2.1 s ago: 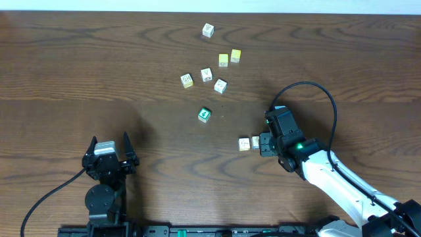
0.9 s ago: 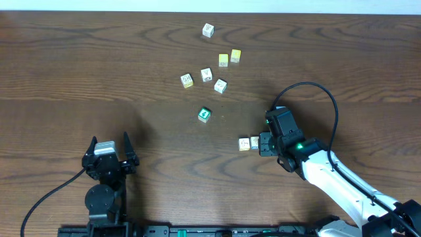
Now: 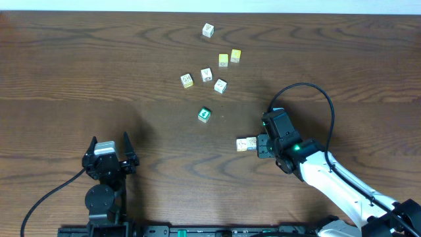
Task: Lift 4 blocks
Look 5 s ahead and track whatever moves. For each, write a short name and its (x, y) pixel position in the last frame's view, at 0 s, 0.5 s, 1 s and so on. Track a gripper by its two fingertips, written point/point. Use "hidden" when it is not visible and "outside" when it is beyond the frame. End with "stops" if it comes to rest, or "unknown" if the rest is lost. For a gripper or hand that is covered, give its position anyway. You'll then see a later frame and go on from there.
robot's right gripper: (263, 140)/(270, 140) (261, 139)/(268, 139) (259, 139)/(268, 138) (259, 139)/(268, 138) (259, 138)/(269, 138) (259, 138)/(270, 137) (256, 132)/(268, 131) (274, 131)/(281, 131) (278, 140)/(279, 140) (273, 141)/(274, 141) (266, 144)/(267, 144)

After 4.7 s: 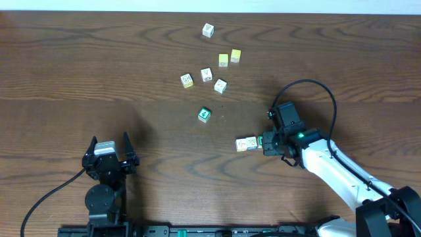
white block with red marking: (241, 145) (238, 144) (233, 144) (232, 144) (232, 144) (230, 144) (229, 145) (224, 145) stops
white block with blue side: (251, 144) (248, 144) (243, 144) (242, 144) (242, 144) (241, 144) (240, 144) (235, 145) (231, 145) stops
green Z block: (262, 142) (258, 143) (253, 144) (252, 144) (252, 144) (251, 144) (249, 144) (245, 144) (241, 145) stops
robot's right gripper: (271, 142)/(272, 142) (266, 144)/(267, 144) (261, 146)/(262, 145) (260, 145)/(262, 144) (261, 144)/(261, 144) (258, 141)/(259, 141) (255, 141)/(255, 141) (252, 144)/(252, 144) (253, 146)/(254, 146) (254, 128)/(268, 126) (230, 100)/(247, 95)

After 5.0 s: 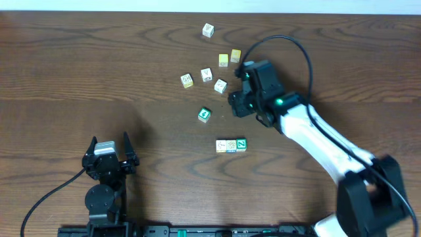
robot's right gripper: (230, 100)/(247, 95) (201, 117)/(217, 107) (202, 125)/(216, 111) (200, 121)/(211, 105) (199, 120)/(209, 106) (202, 116)/(208, 107) (199, 110)/(206, 100) (202, 114)/(208, 105) (204, 114)/(208, 108) (204, 111)/(210, 104) (195, 91)/(207, 78)

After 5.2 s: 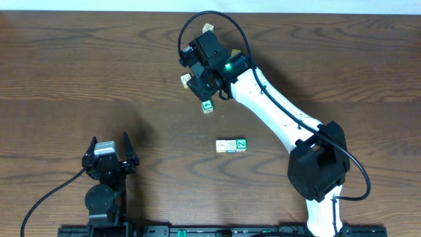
robot's right gripper: (195, 88)/(207, 78) (202, 96)/(214, 91) (205, 108)/(218, 104) (206, 109)/(216, 106) (203, 106)/(214, 102) (205, 105)/(211, 103) (205, 104)/(211, 102) (229, 84)/(237, 81) (273, 92)/(282, 90) (287, 132)/(296, 131) (260, 137)/(268, 137)

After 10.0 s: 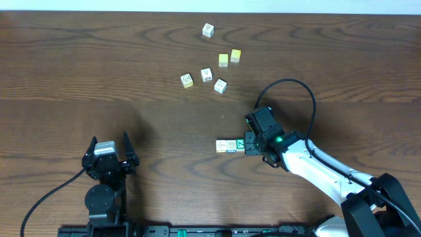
robot's right gripper: (250, 141)/(260, 141) (249, 141)/(260, 141) (249, 141)/(261, 141) (249, 141)/(261, 141) (249, 140)/(261, 141) (249, 141)/(261, 141) (250, 139)/(262, 139) (250, 133)/(258, 133) (262, 133)/(265, 133) (264, 138)/(264, 138) (261, 142)/(261, 142)

